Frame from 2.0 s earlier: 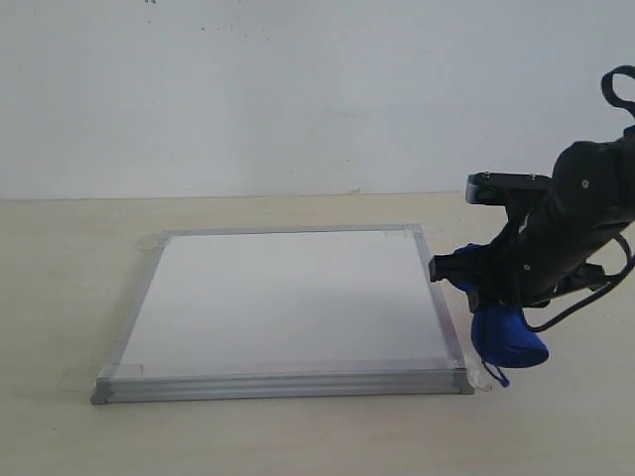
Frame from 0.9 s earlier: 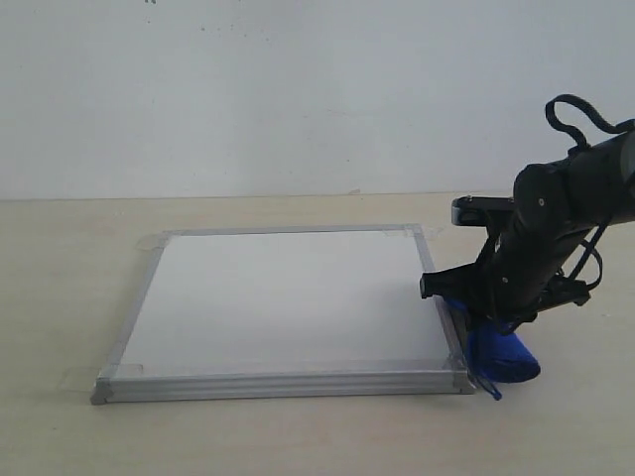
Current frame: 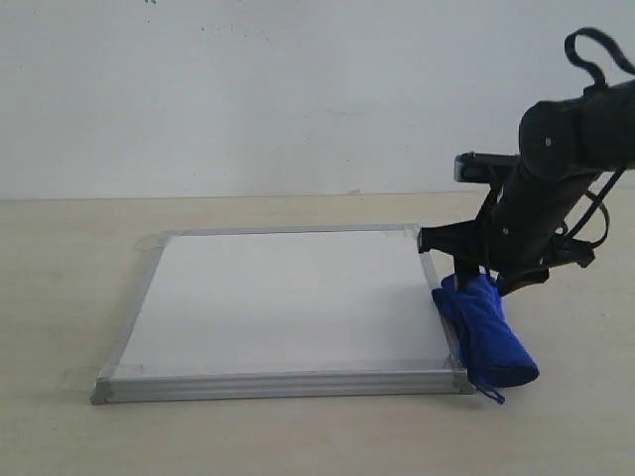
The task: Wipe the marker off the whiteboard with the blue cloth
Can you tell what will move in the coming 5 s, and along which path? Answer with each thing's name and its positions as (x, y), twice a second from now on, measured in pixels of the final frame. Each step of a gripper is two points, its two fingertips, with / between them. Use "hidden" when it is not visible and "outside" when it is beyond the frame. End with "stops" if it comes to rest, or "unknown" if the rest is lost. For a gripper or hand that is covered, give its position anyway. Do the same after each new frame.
robot's right gripper: (450, 287)/(493, 291) (478, 322)/(478, 322) (478, 306)/(478, 306) (496, 281)/(496, 281) (528, 285)/(528, 285) (526, 277)/(526, 277) (539, 235)/(539, 235) outside outside outside outside

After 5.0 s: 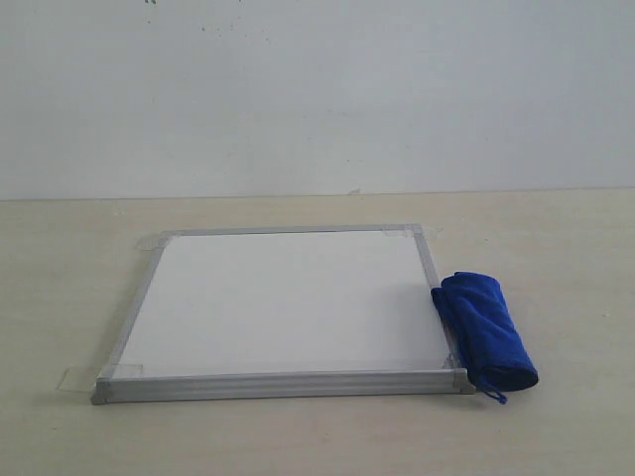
blue cloth: (486, 332) (486, 332) (486, 332) (486, 332) (482, 309) (477, 285) (475, 296) stops
robot's right gripper: outside outside (523, 235)/(566, 240) (442, 243)/(492, 247) (473, 319)/(488, 320) (464, 253)/(476, 254) (461, 280)/(473, 280) (478, 250)/(500, 251) (550, 305)/(550, 305) outside outside

